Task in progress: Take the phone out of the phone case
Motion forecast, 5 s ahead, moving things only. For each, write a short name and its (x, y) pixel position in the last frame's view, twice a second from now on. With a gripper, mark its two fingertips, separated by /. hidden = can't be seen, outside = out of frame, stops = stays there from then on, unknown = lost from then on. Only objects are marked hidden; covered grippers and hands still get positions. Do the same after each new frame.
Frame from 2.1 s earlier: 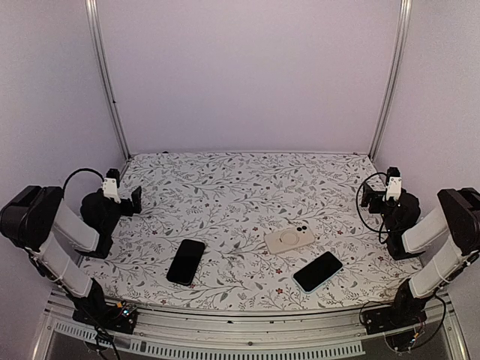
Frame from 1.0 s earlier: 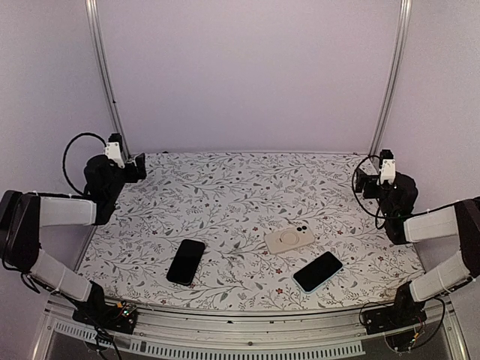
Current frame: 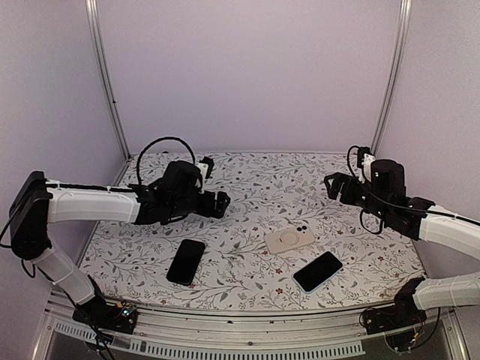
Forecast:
blue phone with black screen: (318, 272) (316, 271) (314, 271) (309, 267) (298, 249) (290, 240) (285, 231) (286, 231) (289, 232) stops
light blue phone case: (318, 272) (316, 272) (314, 272) (309, 268) (298, 250) (290, 241) (285, 232) (286, 232) (289, 232) stops
phone in beige case: (289, 238) (289, 238) (289, 238) (287, 237) (278, 229) (270, 225) (261, 221) stops
robot's left gripper: (202, 194)/(229, 201) (198, 202)/(226, 205) (201, 203)/(228, 205) (198, 198)/(226, 199) (198, 203)/(225, 203) (200, 202)/(227, 202) (200, 202)/(227, 202) (203, 202)/(229, 201) stops
robot's right gripper: (325, 178)/(350, 184) (322, 238)/(345, 249) (319, 270)/(343, 284) (296, 253)/(324, 261) (286, 249)/(314, 249) (276, 234)/(304, 232) (272, 231)/(299, 226) (279, 233)/(306, 230) (279, 238)/(307, 236) (278, 237)/(307, 234) (276, 241)/(306, 238)

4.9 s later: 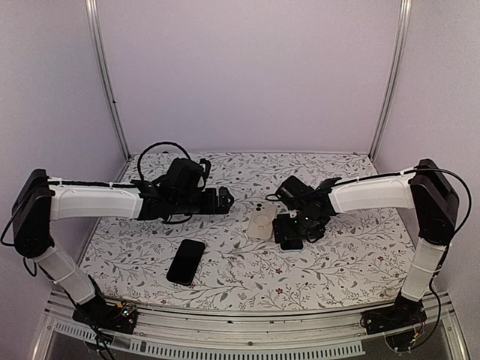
blue phone with black screen: (289, 232) (290, 232) (291, 230) (281, 202) (267, 190) (264, 189) (260, 189) (254, 182) (254, 158) (254, 153) (255, 151)
light blue phone case: (289, 232) (290, 232) (291, 230) (281, 202) (267, 191) (264, 190) (260, 190) (254, 183) (254, 158) (254, 153) (255, 151)
robot's left gripper: (206, 202)/(233, 201) (213, 204)/(239, 203) (226, 210)/(246, 204) (247, 207)/(261, 196) (255, 195)/(265, 184) (254, 187)/(260, 180) (257, 180)/(258, 179) (246, 172)/(247, 171) (246, 143)/(245, 142) (247, 139)/(246, 138) (247, 138)/(246, 137)
robot's right gripper: (276, 239)/(305, 236) (281, 244)/(304, 241) (283, 240)/(305, 236) (275, 216)/(297, 212) (259, 206)/(281, 199) (259, 209)/(280, 199) (258, 208)/(279, 200) (263, 180)/(285, 176) (272, 171)/(277, 172) (274, 169)/(275, 170) (282, 168)/(282, 169)

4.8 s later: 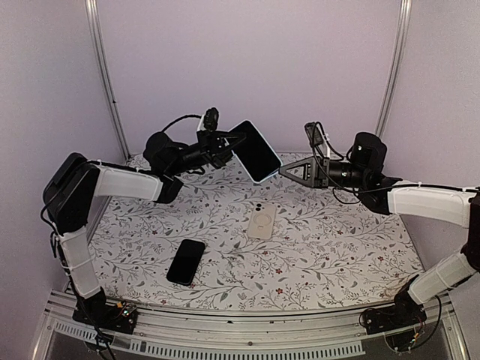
blue phone with black screen: (255, 151) (255, 151) (255, 152) (260, 152) (262, 151) (262, 151) (265, 152) (260, 159) (262, 151) (260, 147) (260, 139)
light blue phone case: (255, 151) (255, 151) (255, 153) (260, 152) (262, 152) (262, 152) (263, 155) (260, 160) (262, 153) (260, 149) (260, 142)
robot's left gripper: (246, 139)/(246, 137) (247, 138)/(246, 137) (248, 140)/(247, 139) (254, 140)/(253, 138) (256, 138)/(255, 137) (256, 138)/(255, 137) (258, 141)/(258, 140) (256, 152)/(255, 143) (247, 159)/(248, 145) (251, 167)/(252, 153) (256, 164)/(257, 150)
robot's right gripper: (281, 170)/(280, 171) (282, 169)/(281, 170) (283, 172)/(283, 175) (277, 170)/(277, 173) (270, 165)/(270, 167) (270, 166)/(271, 166) (273, 167)/(275, 167) (269, 173)/(270, 174) (271, 163)/(271, 164) (268, 158)/(268, 160) (267, 151)/(267, 152)

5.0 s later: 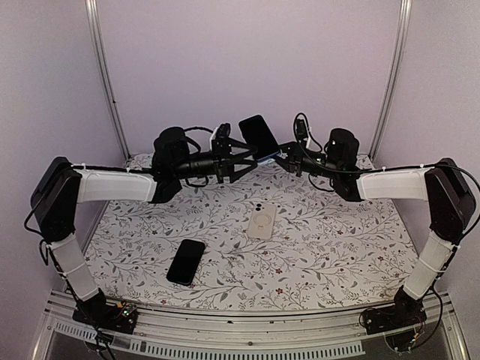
blue phone with black screen: (259, 139) (259, 137) (258, 135) (261, 137) (263, 143) (249, 154) (233, 169) (232, 174) (230, 177) (226, 178) (223, 188)
light blue phone case: (259, 141) (259, 139) (259, 138) (262, 140) (280, 137) (304, 150) (328, 175) (330, 195) (331, 205) stops
robot's left gripper: (257, 164)/(257, 150) (258, 162)/(259, 149) (260, 155)/(260, 151) (262, 157)/(262, 156) (263, 166)/(264, 165) (249, 177)/(250, 177) (230, 190)/(231, 190) (228, 195)/(229, 195) (228, 193)/(228, 193) (223, 193)/(223, 192) (217, 201)/(219, 199)
robot's right gripper: (267, 150)/(267, 152) (265, 151)/(265, 152) (263, 150)/(264, 151) (267, 151)/(268, 152) (287, 148)/(288, 149) (309, 158)/(311, 159) (333, 182)/(335, 183) (333, 206)/(336, 208) (334, 207)/(349, 215) (336, 196)/(354, 205) (331, 196)/(350, 204)

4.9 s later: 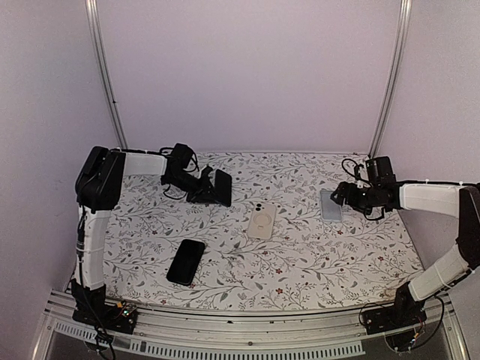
phone in beige case: (262, 220) (262, 220) (262, 220) (262, 220) (262, 220) (258, 220) (257, 220) (258, 221) (259, 222) (257, 224) (252, 226)
robot's left gripper: (218, 200)/(220, 199) (212, 200)/(217, 197) (203, 199)/(212, 195) (198, 192)/(208, 186) (199, 188)/(209, 183) (199, 189)/(209, 184) (201, 189)/(211, 184) (204, 190)/(214, 185) (210, 190)/(220, 184) (214, 202)/(224, 194) (226, 216)/(236, 206)
robot's right gripper: (331, 196)/(351, 204) (325, 194)/(345, 201) (309, 195)/(329, 200) (276, 206)/(299, 208) (259, 215)/(283, 217) (244, 213)/(269, 211) (242, 222)/(268, 213) (253, 230)/(279, 221) (257, 234)/(280, 226) (257, 233)/(277, 226) (249, 235)/(268, 230)

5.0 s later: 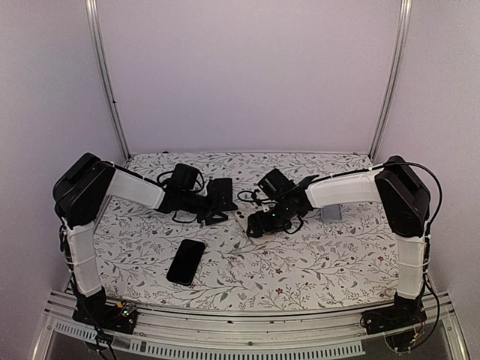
phone in beige case: (252, 227) (251, 229) (251, 231) (249, 230) (248, 228) (246, 227) (247, 222) (251, 212) (253, 195) (246, 186) (243, 180)
robot's left gripper: (228, 218)/(237, 208) (233, 223)/(242, 213) (239, 220)/(240, 218) (241, 215)/(242, 213) (239, 213)/(240, 211) (238, 211)/(240, 209) (236, 208)/(242, 199) (224, 197)/(234, 182) (219, 197)/(228, 183) (227, 187)/(232, 175) (235, 175)/(236, 168)
robot's right gripper: (248, 235)/(268, 230) (247, 236)/(267, 233) (246, 238)/(266, 234) (244, 238)/(267, 228) (246, 242)/(268, 230) (249, 238)/(263, 229) (257, 226)/(260, 224) (259, 222)/(262, 220) (260, 203)/(262, 203) (251, 196)/(253, 197) (250, 190)/(251, 192)

